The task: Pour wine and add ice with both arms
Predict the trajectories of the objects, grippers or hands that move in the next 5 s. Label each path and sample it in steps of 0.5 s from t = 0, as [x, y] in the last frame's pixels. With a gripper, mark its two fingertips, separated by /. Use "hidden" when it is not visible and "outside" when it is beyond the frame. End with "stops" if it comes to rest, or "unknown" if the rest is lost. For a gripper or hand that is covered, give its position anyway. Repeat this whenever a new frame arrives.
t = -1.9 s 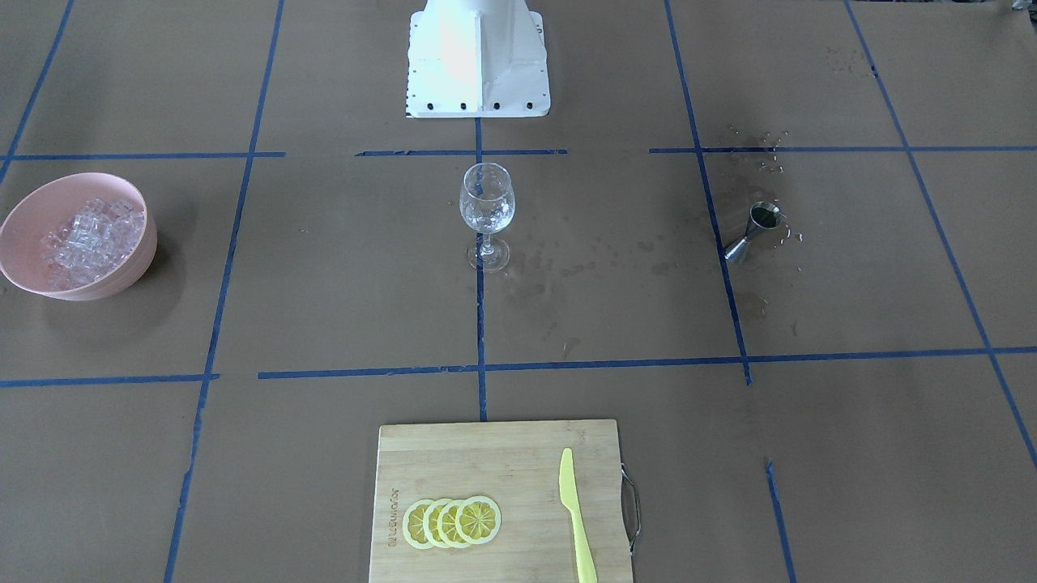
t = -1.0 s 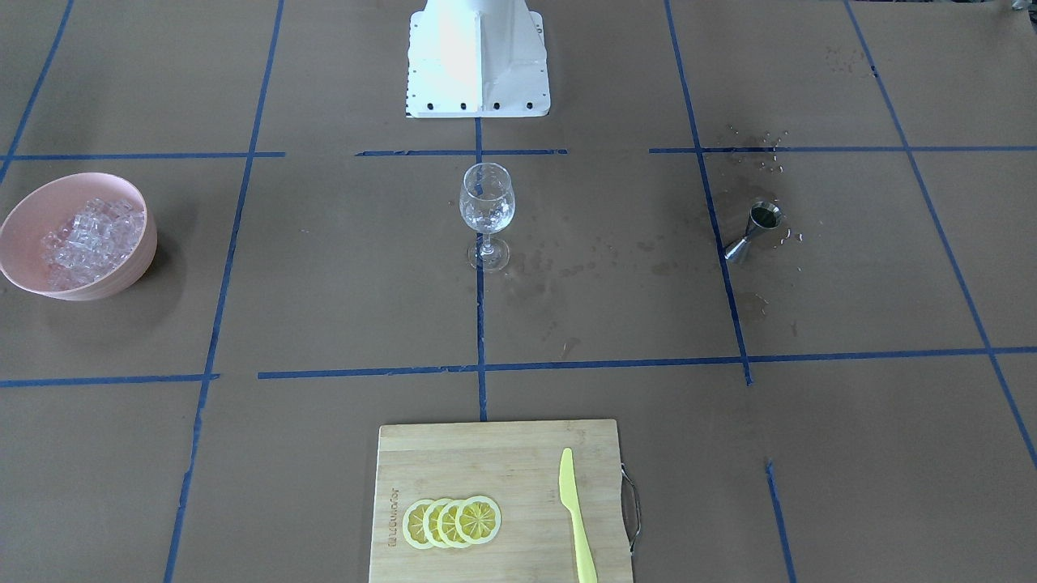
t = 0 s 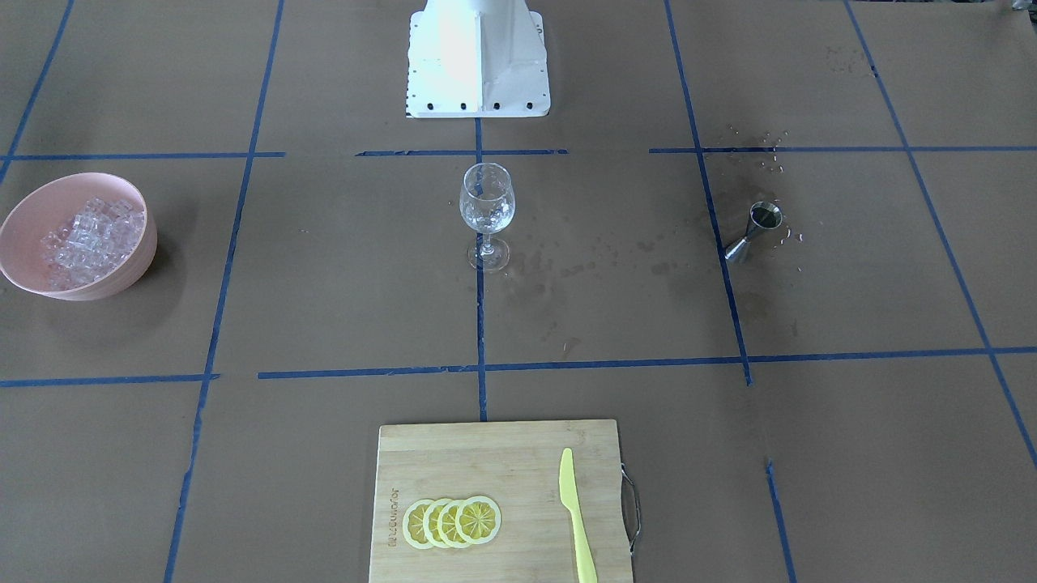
robot's left gripper: outside [1022, 252]/[943, 223] [913, 240]/[842, 221] [831, 225]/[767, 213] [809, 219]/[749, 210] [795, 224]/[737, 216] [785, 237]/[729, 230] [772, 246]/[720, 240] [760, 246]/[725, 242] [765, 245]/[735, 242] [769, 244]/[740, 241]

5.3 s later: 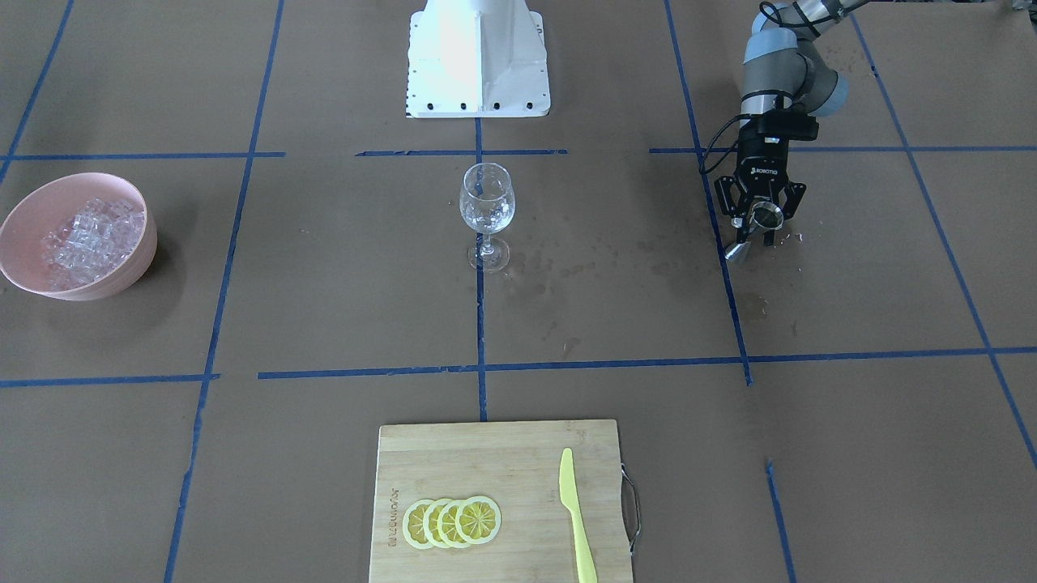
steel jigger: [753, 228] [753, 228] [755, 228] [757, 227] [760, 220] [753, 203] [732, 185] [694, 182] [649, 182] [602, 178] [561, 175]
robot's left gripper: [768, 245]/[742, 243] [763, 243]/[738, 241] [760, 243]/[739, 241] [757, 241]/[745, 240] [761, 234]/[749, 231] [760, 220]/[746, 217] [738, 199]/[724, 196] [703, 198]/[689, 195] [660, 195]/[645, 192] [614, 194]/[600, 192] [571, 192]/[558, 192]

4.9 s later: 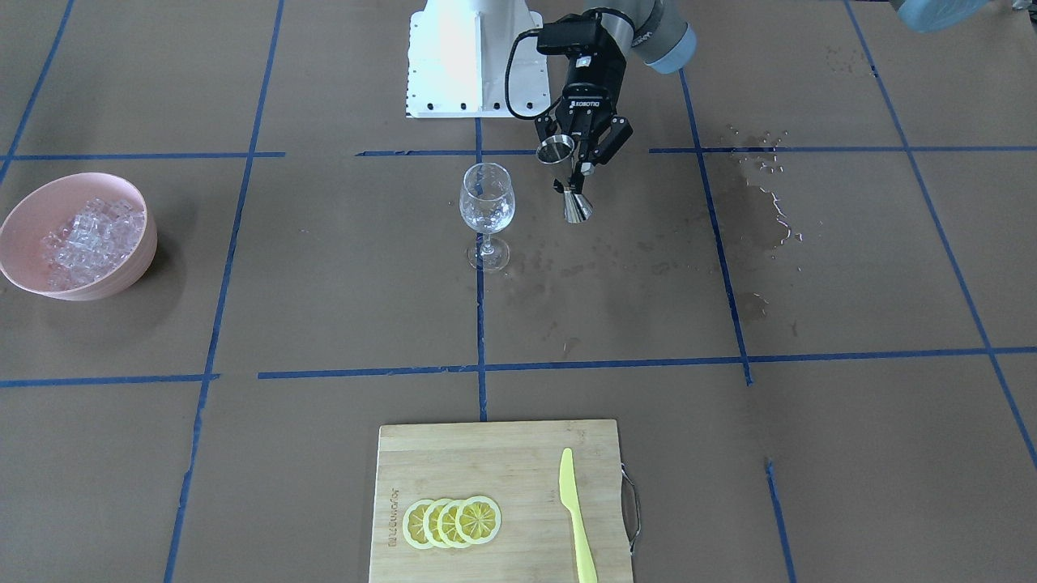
steel jigger: [564, 175] [550, 174] [535, 174] [525, 173] [525, 173] [526, 174] [538, 183] [539, 185] [544, 185] stops
robot's left gripper: [576, 193]/[563, 192] [551, 188]/[539, 188] [540, 186]/[528, 186] [538, 186]/[529, 187] [535, 184]/[527, 186] [541, 190]/[534, 192] [548, 195]/[541, 198] [549, 196]/[544, 200] [554, 196]/[550, 201] stops

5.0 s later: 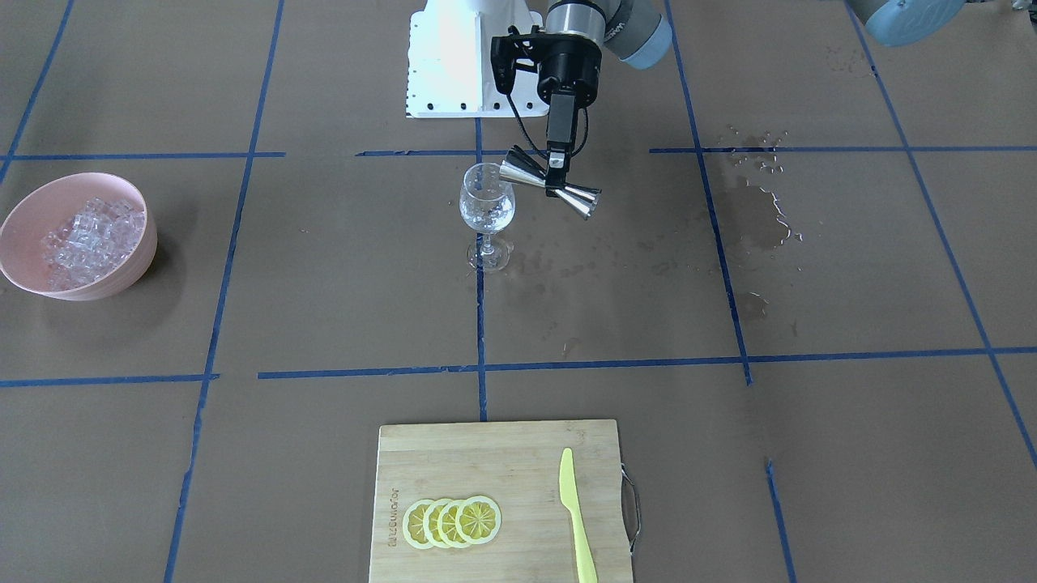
steel jigger: [548, 181] [553, 183] [558, 185] [584, 187] [662, 188] [740, 189] [776, 194] [777, 202] [779, 209] [767, 213] [759, 213]
robot's left gripper: [555, 190]/[555, 196] [551, 181]/[550, 188] [552, 182]/[547, 188] [592, 205]/[585, 208] [673, 208]/[663, 211] [756, 200]/[744, 200] [791, 216]/[777, 212] [790, 227]/[777, 222] [779, 226]/[767, 222] [762, 226]/[750, 223] [751, 227]/[739, 224]

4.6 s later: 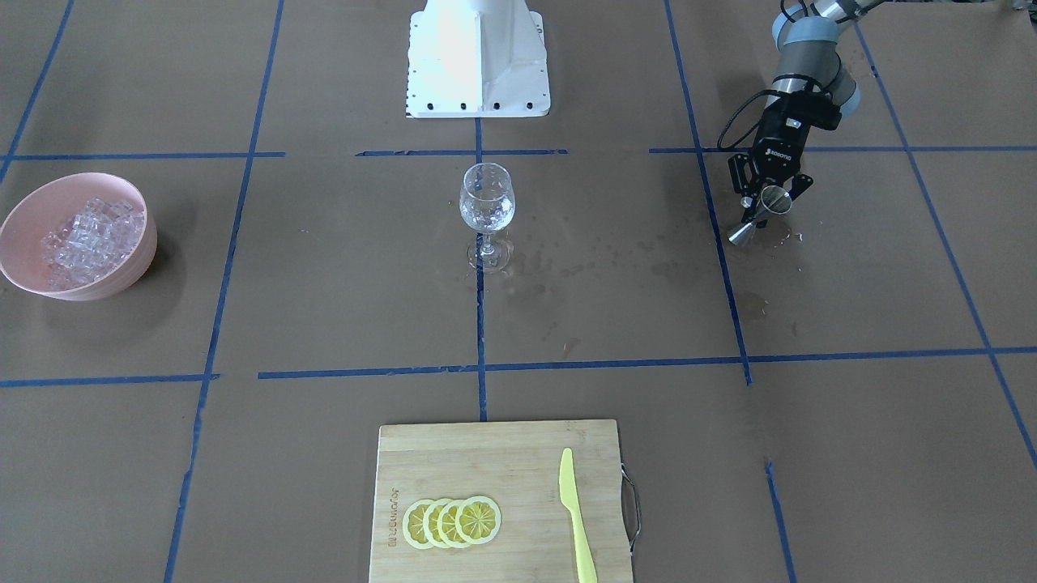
robot's left gripper: [759, 227]/[747, 223] [750, 228]/[738, 224] [749, 227]/[737, 223] [749, 226]/[733, 222] [760, 226]/[728, 217] [783, 214]/[729, 198] [788, 196]/[730, 178] [828, 208]/[761, 188] [937, 278]/[851, 256] outside/[1016, 314] outside

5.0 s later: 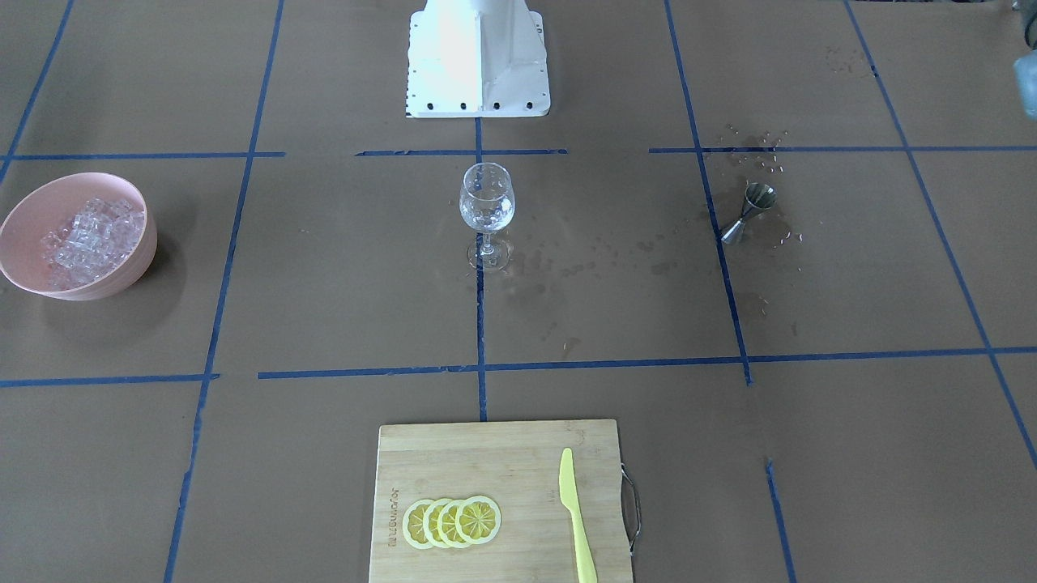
robot's right gripper: outside outside outside outside outside [46, 217]/outside [70, 229]/[17, 233] [98, 236]/[53, 239] [109, 236]/[68, 239] [104, 240]/[72, 242] [100, 240]/[81, 241]

